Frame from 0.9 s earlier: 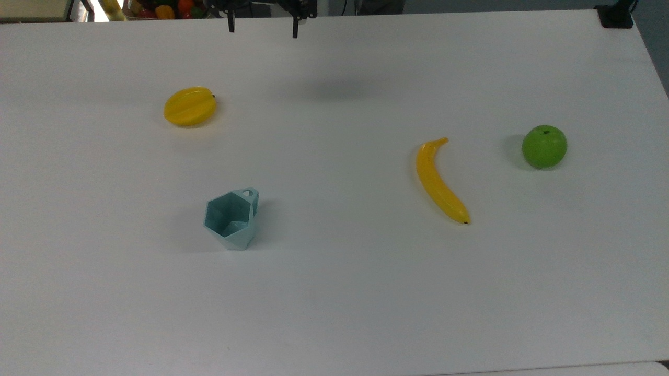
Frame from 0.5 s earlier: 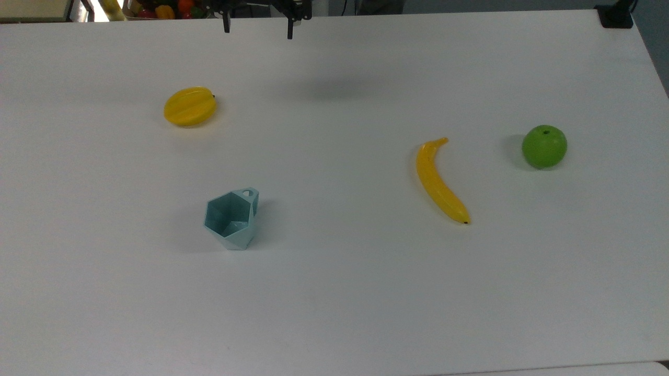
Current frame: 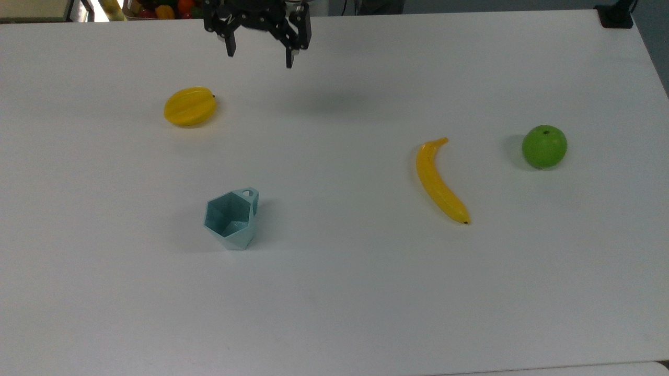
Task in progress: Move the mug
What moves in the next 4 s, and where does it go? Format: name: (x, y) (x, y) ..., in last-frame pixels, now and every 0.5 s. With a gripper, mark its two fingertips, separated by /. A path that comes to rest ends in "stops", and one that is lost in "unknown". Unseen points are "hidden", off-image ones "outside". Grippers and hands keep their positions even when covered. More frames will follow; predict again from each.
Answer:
light blue hexagonal mug: (232, 219) (232, 219) (232, 219) (224, 220) (244, 210) (311, 169) (321, 155) stops
gripper: (235, 53)/(287, 63) (243, 132)/(283, 152) (242, 184)/(271, 207) (242, 204)/(251, 210) (252, 198)/(262, 203) (315, 151)/(326, 154) (315, 137)/(332, 142) (312, 111)/(356, 124) (297, 59)/(349, 66)

